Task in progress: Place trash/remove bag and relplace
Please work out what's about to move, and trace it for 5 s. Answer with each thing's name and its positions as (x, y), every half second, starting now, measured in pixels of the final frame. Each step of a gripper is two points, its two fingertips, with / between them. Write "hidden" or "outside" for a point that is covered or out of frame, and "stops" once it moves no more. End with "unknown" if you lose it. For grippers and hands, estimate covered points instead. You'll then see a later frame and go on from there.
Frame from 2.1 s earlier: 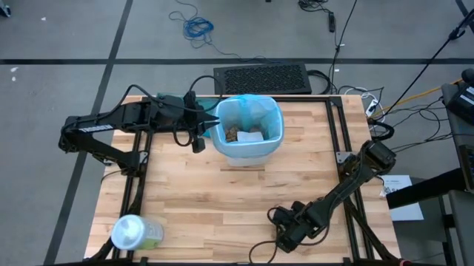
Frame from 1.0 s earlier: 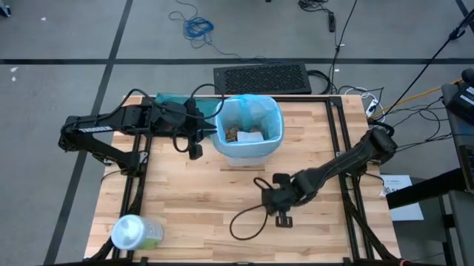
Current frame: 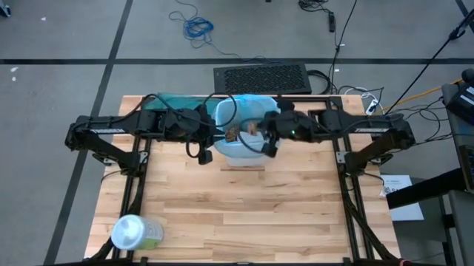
robot's left gripper: (224, 133)/(225, 137) (221, 127)/(222, 130) (201, 111)/(201, 111) (204, 118)/(204, 118) (206, 120)/(206, 120) (212, 119)/(213, 120) (214, 121)/(215, 126) (211, 119)/(213, 124) (212, 116)/(214, 121) (217, 111)/(217, 111) (213, 100)/(213, 100)
robot's right gripper: (257, 125)/(257, 125) (259, 116)/(262, 110) (284, 101)/(284, 101) (294, 107)/(294, 107) (289, 116)/(289, 116) (290, 116)/(290, 116) (290, 117)/(290, 117) (290, 118)/(290, 118) (290, 118)/(290, 118) (290, 115)/(290, 115) (289, 111)/(289, 110)

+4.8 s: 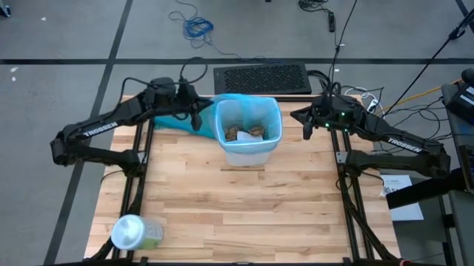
crumpled brown paper: (256, 132) (252, 131) (252, 131) (248, 138) (244, 146) stops
light blue drawstring trash bag: (246, 123) (242, 123) (242, 123) (238, 131) (235, 139) (235, 139) (235, 139) (234, 137) (234, 135) stops
white plastic bin: (248, 132) (244, 132) (244, 132) (238, 137) (233, 142) stops
robot's left gripper: (213, 102)/(213, 102) (216, 106)/(216, 106) (218, 113)/(218, 113) (218, 116)/(218, 116) (219, 126)/(219, 126) (219, 128)/(219, 128) (219, 128)/(219, 128) (219, 127)/(219, 127) (218, 123)/(218, 123) (210, 112)/(210, 112) (202, 109)/(202, 109)
robot's right gripper: (290, 113)/(290, 113) (279, 110)/(280, 106) (281, 92)/(285, 88) (265, 127)/(266, 123) (271, 146)/(271, 141) (271, 138)/(273, 131) (265, 137)/(265, 132) (260, 132)/(260, 132) (266, 119)/(266, 119) (262, 120)/(262, 120) (262, 126)/(262, 125)

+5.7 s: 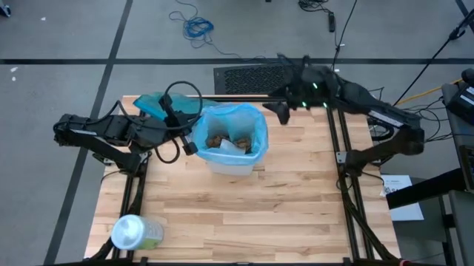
robot's left gripper: (203, 114)/(203, 114) (203, 114)/(203, 114) (203, 114)/(203, 114) (205, 118)/(205, 118) (205, 118)/(205, 118) (205, 118)/(205, 118) (205, 118)/(205, 118) (205, 117)/(205, 117) (194, 96)/(194, 96) (206, 111)/(208, 114) (187, 100)/(191, 108)
robot's right gripper: (262, 104)/(267, 95) (245, 122)/(243, 117) (255, 122)/(252, 117) (250, 103)/(251, 98) (246, 123)/(243, 118) (242, 113)/(242, 110) (243, 119)/(243, 115) (241, 111)/(241, 111) (245, 97)/(245, 97) (244, 96)/(244, 96) (244, 92)/(244, 92)

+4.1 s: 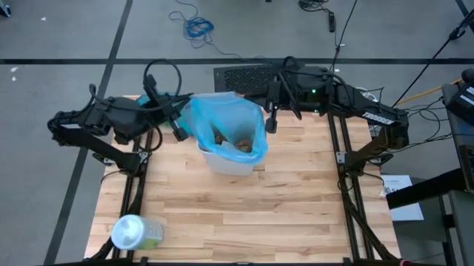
light blue drawstring trash bag: (228, 128) (228, 129) (227, 129) (227, 129) (229, 132) (227, 134) (225, 136) (224, 137) (223, 137) stops
robot's left gripper: (195, 95)/(195, 95) (204, 110)/(207, 115) (187, 102)/(191, 109) (194, 111)/(199, 118) (202, 130)/(206, 138) (197, 118)/(200, 128) (212, 97)/(215, 107) (231, 102)/(232, 112) (233, 102)/(234, 108) (231, 100)/(231, 100) (225, 104)/(225, 104)
robot's right gripper: (245, 96)/(245, 96) (245, 96)/(245, 96) (244, 92)/(244, 92) (243, 88)/(243, 88) (240, 96)/(240, 96) (240, 98)/(240, 98) (235, 105)/(235, 105) (235, 106)/(235, 106) (235, 106)/(235, 106) (237, 103)/(237, 101) (248, 97)/(249, 86)

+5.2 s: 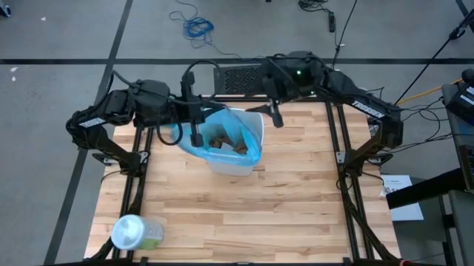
robot's left gripper: (225, 107)/(225, 107) (226, 108)/(226, 108) (228, 109)/(228, 109) (217, 99)/(217, 99) (207, 95)/(207, 95) (204, 94)/(204, 95) (200, 81)/(204, 94) (193, 77)/(199, 91) (183, 94)/(187, 109) (199, 155)/(197, 166) (207, 158)/(206, 165)
robot's right gripper: (245, 110)/(243, 98) (229, 127)/(224, 114) (216, 115)/(216, 115) (220, 118)/(220, 118) (224, 120)/(224, 120) (227, 118)/(227, 118) (233, 111)/(234, 100) (238, 105)/(239, 92) (245, 102)/(246, 88) (252, 102)/(254, 88) (253, 103)/(254, 89)

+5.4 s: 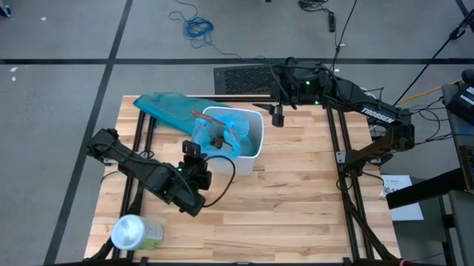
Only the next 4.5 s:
light blue drawstring trash bag: (219, 135) (223, 131) (227, 127) (231, 124) (232, 123) stops
robot's left gripper: (206, 154)/(205, 159) (214, 153)/(214, 153) (217, 142)/(217, 142) (219, 140)/(219, 140) (220, 129)/(220, 129) (221, 133)/(221, 134) (220, 133)/(220, 140) (224, 123)/(225, 130) stops
robot's right gripper: (253, 103)/(254, 89) (258, 115)/(258, 103) (253, 141)/(251, 132) (231, 141)/(232, 131) (228, 146)/(231, 128) (227, 129)/(228, 128) stops

